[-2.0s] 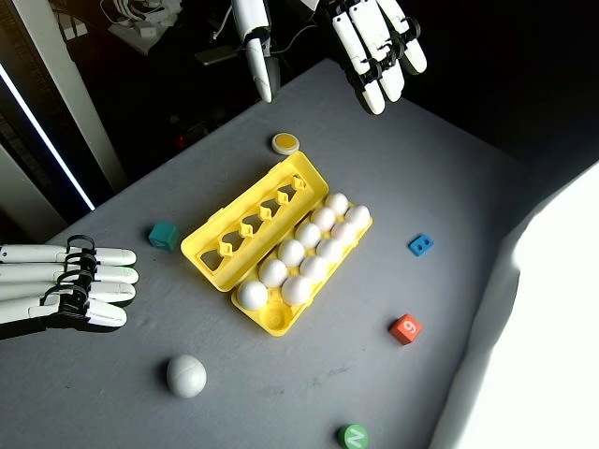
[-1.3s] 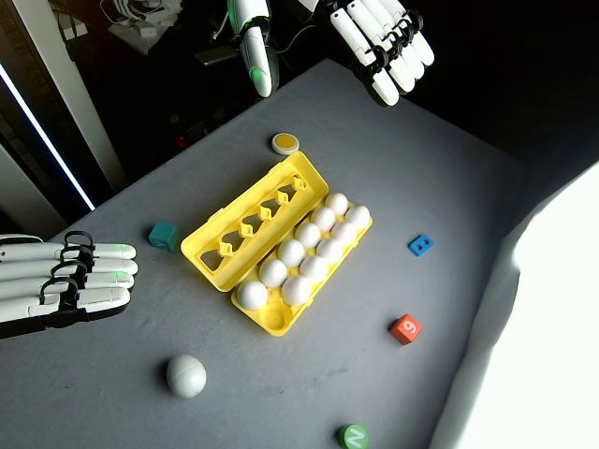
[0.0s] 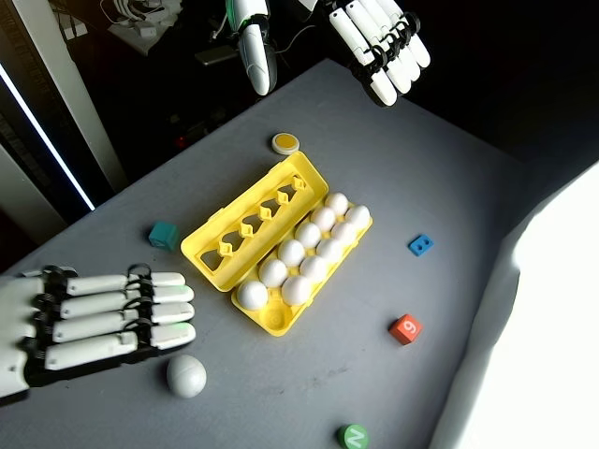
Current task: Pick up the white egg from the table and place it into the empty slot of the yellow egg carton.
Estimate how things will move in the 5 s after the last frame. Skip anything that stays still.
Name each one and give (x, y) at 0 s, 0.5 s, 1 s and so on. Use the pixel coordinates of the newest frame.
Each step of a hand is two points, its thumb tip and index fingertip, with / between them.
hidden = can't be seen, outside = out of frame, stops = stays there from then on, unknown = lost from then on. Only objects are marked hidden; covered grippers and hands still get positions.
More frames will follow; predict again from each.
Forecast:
left robot hand: (112, 295)/(184, 280) (140, 320)/(214, 311) (159, 335)/(233, 330) (155, 330)/(235, 324) (142, 319)/(231, 321) (124, 318)/(218, 350) (126, 327)/(212, 361) (143, 342)/(212, 362) (160, 358)/(212, 362) (164, 368)/(207, 373) (164, 370)/(204, 377)

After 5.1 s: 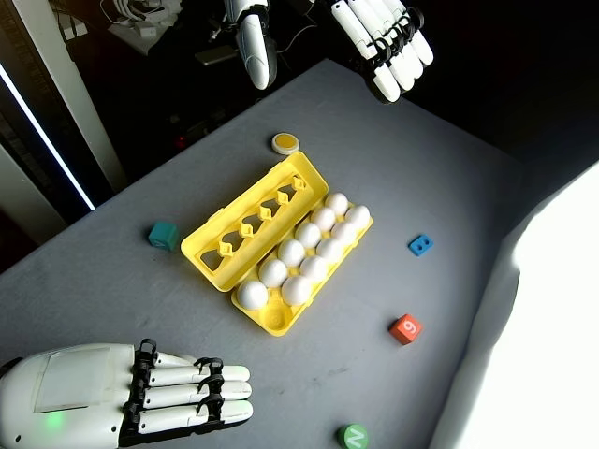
left robot hand: (164, 370)/(203, 377) (162, 364)/(204, 369) (160, 357)/(205, 360) (160, 353)/(206, 355) (164, 357)/(209, 363) (167, 362)/(208, 371) (169, 365)/(207, 377) (171, 368)/(205, 382) (171, 365)/(202, 381) (180, 354)/(209, 373) (195, 336)/(223, 361)

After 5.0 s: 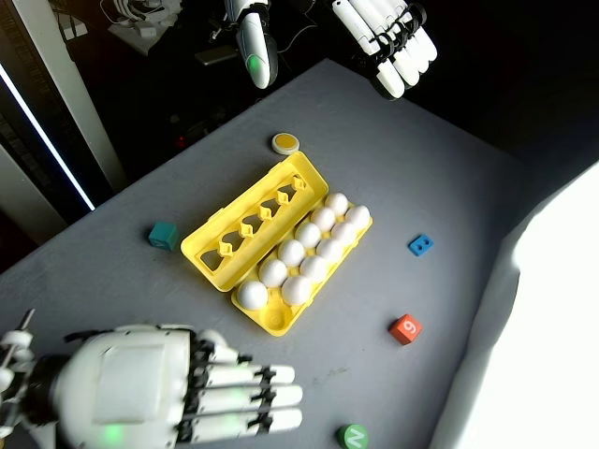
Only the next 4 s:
white egg: (210, 348) (274, 303) (285, 296) (284, 289) hidden hidden hidden hidden (276, 313)
left robot hand: (195, 336)/(223, 361) (263, 289)/(285, 318) (272, 281)/(295, 311) (273, 275)/(294, 305) (272, 272)/(298, 302) (270, 271)/(304, 303) (211, 272)/(260, 294) (138, 274)/(204, 282) (80, 276)/(159, 272)

